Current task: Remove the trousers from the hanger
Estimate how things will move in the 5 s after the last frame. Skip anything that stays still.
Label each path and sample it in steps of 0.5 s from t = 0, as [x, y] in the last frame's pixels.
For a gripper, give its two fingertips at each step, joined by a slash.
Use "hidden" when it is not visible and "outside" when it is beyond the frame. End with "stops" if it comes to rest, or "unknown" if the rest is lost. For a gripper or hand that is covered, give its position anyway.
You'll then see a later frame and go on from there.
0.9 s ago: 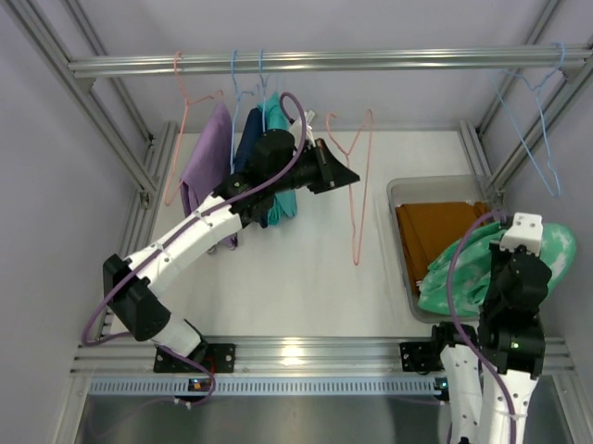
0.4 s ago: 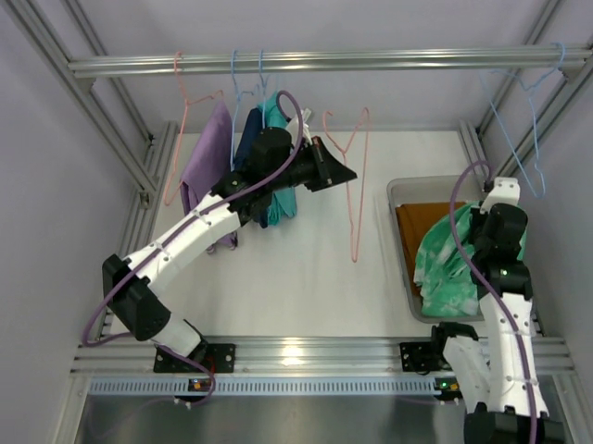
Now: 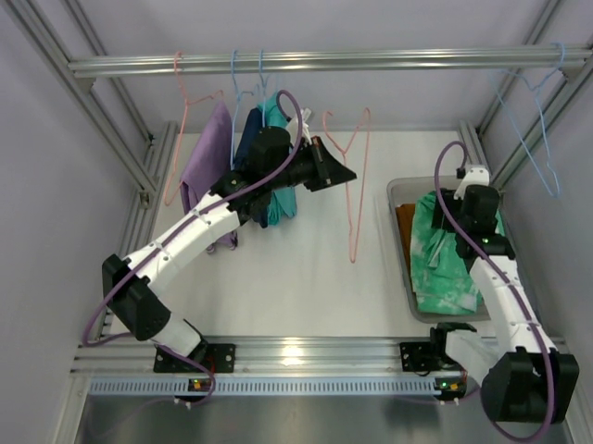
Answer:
pink wire hanger: [352, 176] [352, 185] [366, 187] [367, 185] [376, 194] [397, 200] [448, 175] [494, 134] [497, 116] [489, 120] [485, 124]
robot's left gripper: [355, 176]/[355, 176] [356, 187]/[356, 187] [370, 186]/[370, 186] [372, 186]/[372, 186] [362, 189]/[386, 188] [337, 178]/[370, 189] [316, 162]/[350, 182] [308, 158]/[342, 177] [285, 153]/[320, 167] [259, 149]/[294, 155] [180, 139]/[219, 136]
robot's right gripper: [439, 212]/[465, 213] [428, 212]/[468, 195] [366, 225]/[384, 210] [363, 211]/[378, 202] [377, 203]/[378, 202] [401, 209]/[401, 208] [472, 182]/[473, 182] [479, 145]/[480, 145] [513, 117]/[514, 117] [488, 139]/[491, 139] [468, 143]/[513, 138]

